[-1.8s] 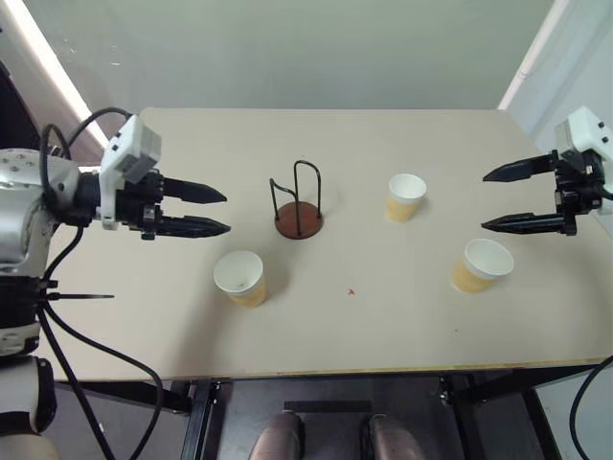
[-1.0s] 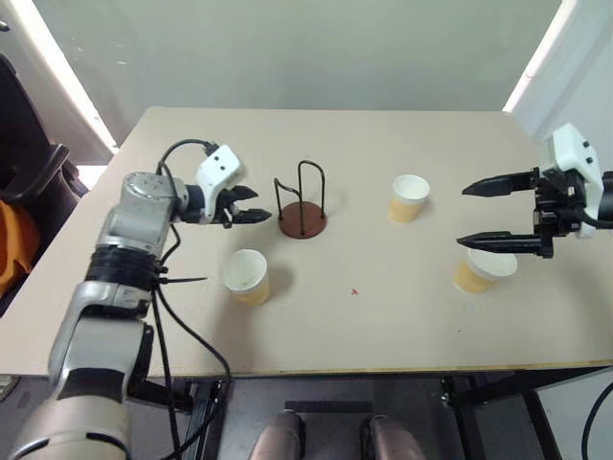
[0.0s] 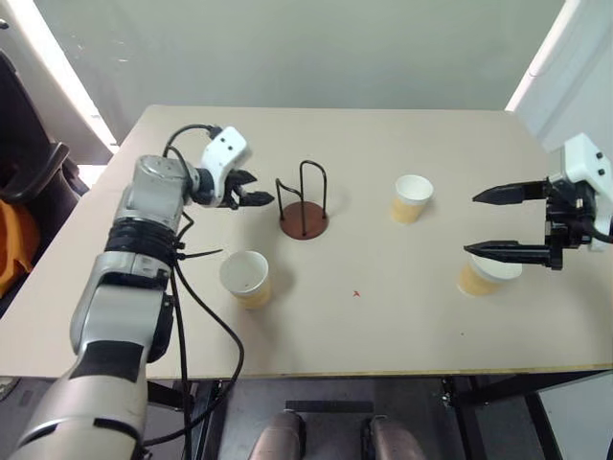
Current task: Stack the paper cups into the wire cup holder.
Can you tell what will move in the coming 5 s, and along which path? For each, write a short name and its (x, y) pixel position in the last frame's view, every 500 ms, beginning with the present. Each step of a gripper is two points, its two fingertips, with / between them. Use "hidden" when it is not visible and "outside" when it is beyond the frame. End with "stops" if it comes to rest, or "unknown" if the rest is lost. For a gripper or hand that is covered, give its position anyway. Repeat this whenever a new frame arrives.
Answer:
wire cup holder with brown base: (301, 207) (301, 207) (306, 207) (357, 257) (377, 280) (376, 285) (375, 288) (375, 288) (375, 288) (371, 289) (367, 289)
yellow and white paper cup: (488, 267) (488, 267) (488, 267) (488, 267) (488, 267) (488, 267) (488, 267) (488, 267) (487, 266) (439, 240) (397, 226)
left gripper: (257, 179)/(275, 198) (273, 186)/(296, 207) (290, 192)/(293, 195) (344, 232)/(346, 237) (361, 243)/(361, 256) (354, 234)/(352, 261) (336, 216)/(333, 255) (335, 205)/(333, 256) (326, 200)/(327, 253) (317, 198)/(317, 252) (309, 197)/(308, 252)
right gripper: (472, 199)/(464, 247) (476, 197)/(466, 245) (480, 197)/(469, 245) (481, 229)/(478, 280) (489, 241)/(487, 292) (503, 241)/(496, 289) (518, 246)/(508, 289) (498, 249)/(491, 289) (484, 261)/(480, 281) (449, 239)/(441, 258) (417, 227)/(406, 248)

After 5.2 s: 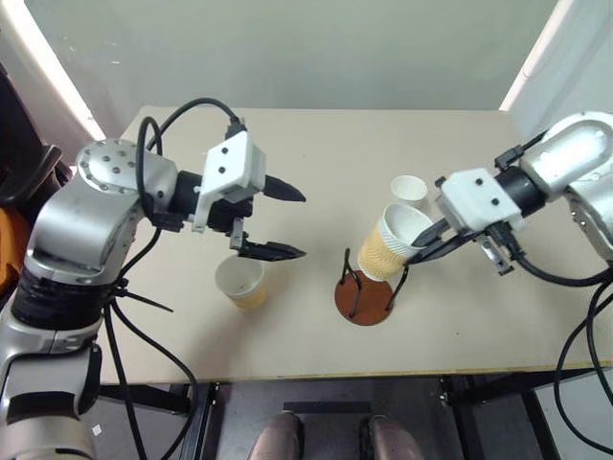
yellow and white paper cup: (394, 241) (370, 272) stops
yellow and white paper cup: (409, 198) (409, 198) (409, 198) (409, 198) (405, 191) (379, 199) (383, 222) (384, 237) (370, 260) (367, 264) (367, 264)
left gripper: (306, 199)/(306, 254) (305, 199)/(305, 254) (298, 170)/(316, 208) (299, 178)/(316, 218) (304, 173)/(321, 216) (291, 209)/(286, 266) (293, 222)/(286, 279) (292, 229)/(285, 285) (278, 213)/(273, 267) (252, 217)/(245, 260) (251, 242)/(244, 268)
right gripper: (411, 245)/(403, 264) (384, 247)/(407, 279) (410, 175)/(407, 216) (400, 195)/(398, 225) (404, 195)/(402, 203) (405, 195)/(387, 228) (400, 226)/(391, 250) (399, 241)/(394, 263) (356, 207)/(379, 255) (320, 211)/(329, 265) (337, 212)/(343, 268)

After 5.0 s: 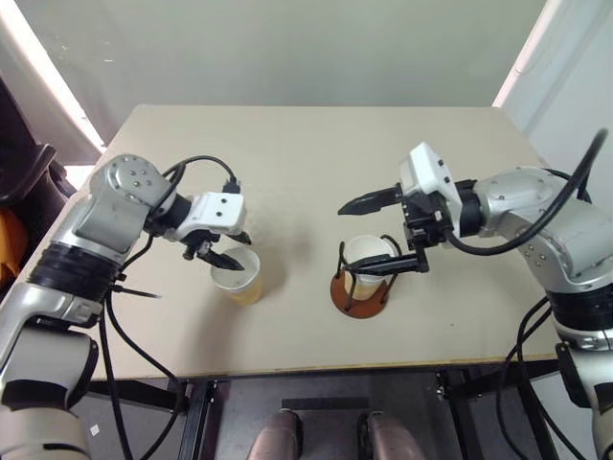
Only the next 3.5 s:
wire cup holder with brown base: (362, 286) (362, 286) (369, 288) (377, 290) (378, 290) (378, 290) (369, 288) (369, 288)
yellow and white paper cup: (366, 269) (366, 269) (375, 272) (383, 275) (385, 275) (385, 275) (374, 273) (374, 273)
yellow and white paper cup: (367, 264) (367, 264) (376, 267) (385, 269) (387, 269) (387, 269) (374, 266) (374, 266)
yellow and white paper cup: (239, 279) (243, 259) (303, 250) (363, 241) (381, 248) (390, 262) (376, 260) (376, 260)
left gripper: (251, 242)/(244, 268) (257, 238)/(258, 242) (319, 227)/(319, 233) (382, 217)/(381, 223) (406, 213)/(396, 230) (420, 206)/(397, 241) (328, 199)/(318, 235) (219, 229)/(230, 265)
right gripper: (337, 212)/(343, 268) (375, 207)/(380, 264) (428, 208)/(429, 267) (481, 209)/(479, 270) (488, 211)/(484, 273) (482, 212)/(479, 274) (453, 218)/(454, 271) (475, 222)/(463, 265)

